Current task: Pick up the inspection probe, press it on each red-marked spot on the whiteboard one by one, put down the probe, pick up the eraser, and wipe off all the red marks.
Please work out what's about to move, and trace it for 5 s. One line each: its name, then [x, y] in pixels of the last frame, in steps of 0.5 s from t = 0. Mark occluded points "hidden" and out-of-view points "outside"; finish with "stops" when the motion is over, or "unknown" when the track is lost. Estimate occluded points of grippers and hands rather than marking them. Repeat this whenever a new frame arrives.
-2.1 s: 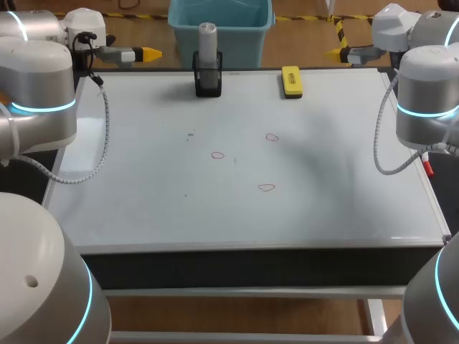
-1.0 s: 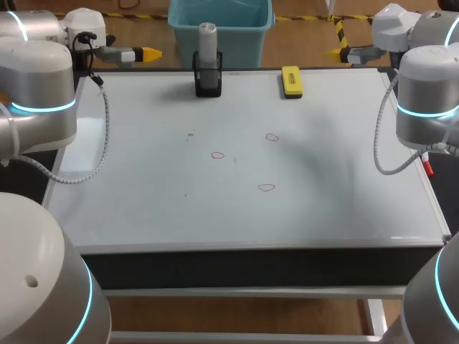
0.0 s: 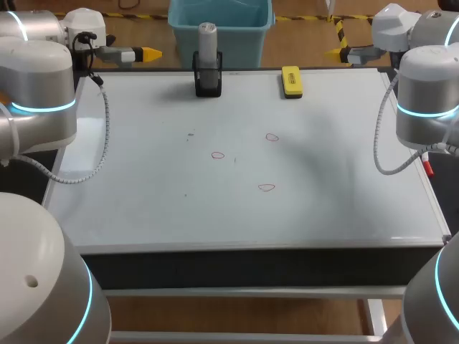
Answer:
robot's left gripper: [135, 45] [135, 45] [135, 45] [140, 42] [143, 37] [148, 37] [158, 35] [172, 31] [184, 33] [196, 36] [205, 38]

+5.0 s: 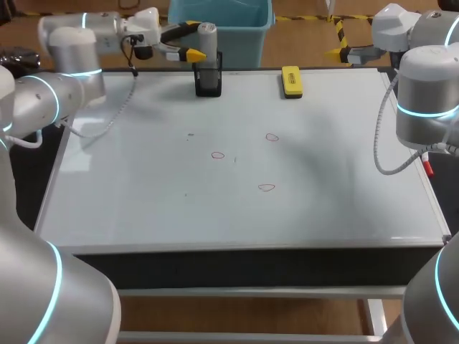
grey cylindrical inspection probe: [208, 58] [208, 58] [208, 58] [208, 58] [207, 55] [205, 47] [203, 36] [201, 19] [176, 11] [143, 19] [115, 32]
robot's left gripper: [205, 38] [213, 41] [218, 42] [220, 42] [218, 42] [216, 38] [212, 17] [209, 0] outside [150, 3] [123, 16]

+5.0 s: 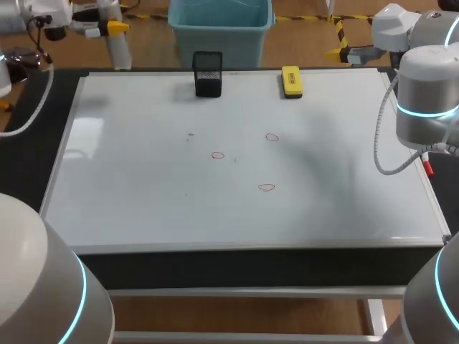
grey cylindrical inspection probe: [115, 32] [107, 44] [104, 48] stops
robot's left gripper: [123, 16] [114, 28] [111, 31] stops
robot's right gripper: [347, 38] [347, 38] [347, 38] [351, 41] [351, 35] [352, 38] [329, 46] [312, 55] [305, 56] [304, 58] [303, 62]

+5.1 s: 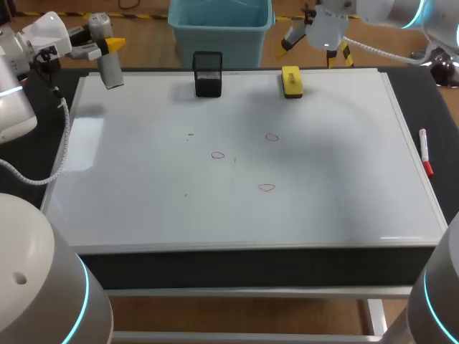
yellow whiteboard eraser: [292, 82] [292, 82] [292, 82] [292, 82] [292, 82] [297, 81] [311, 80] [333, 89] [349, 97] [354, 103] [357, 104]
robot's right gripper: [303, 63] [292, 67] [291, 77] [292, 82] [293, 82] [292, 80] [311, 79] [338, 86] [351, 98] [357, 103] [358, 103]

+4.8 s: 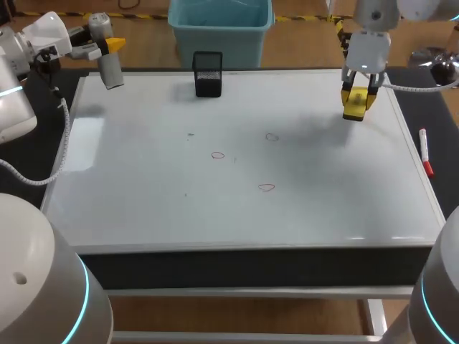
grey cylindrical inspection probe: [106, 51] [106, 51] [106, 51] [107, 51] [111, 52] [121, 55] [161, 65] [192, 85] [209, 99] [216, 113] [214, 120]
robot's left gripper: [112, 32] [112, 32] [112, 32] [112, 32] [112, 32] [127, 37] [170, 47] [203, 70] [220, 84] [227, 98] [225, 105]

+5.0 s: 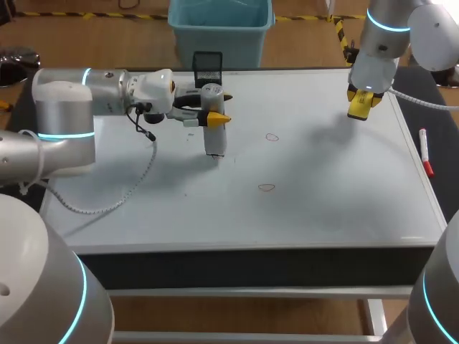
grey cylindrical inspection probe: [214, 120] [214, 122] [213, 123] [213, 123] [211, 120] [206, 113] [170, 86] [139, 76] [129, 72] stops
yellow whiteboard eraser: [361, 102] [361, 102] [361, 102] [361, 102] [361, 102] [361, 102] [361, 102] [361, 102] [361, 102] [361, 102] [315, 111]
robot's left gripper: [225, 105] [226, 108] [225, 110] [224, 110] [224, 110] [216, 98] [178, 70] [147, 59] [134, 54] stops
robot's right gripper: [363, 101] [363, 101] [363, 101] [363, 101] [363, 101] [363, 101] [363, 101] [363, 101] [363, 101] [363, 101] [318, 107]

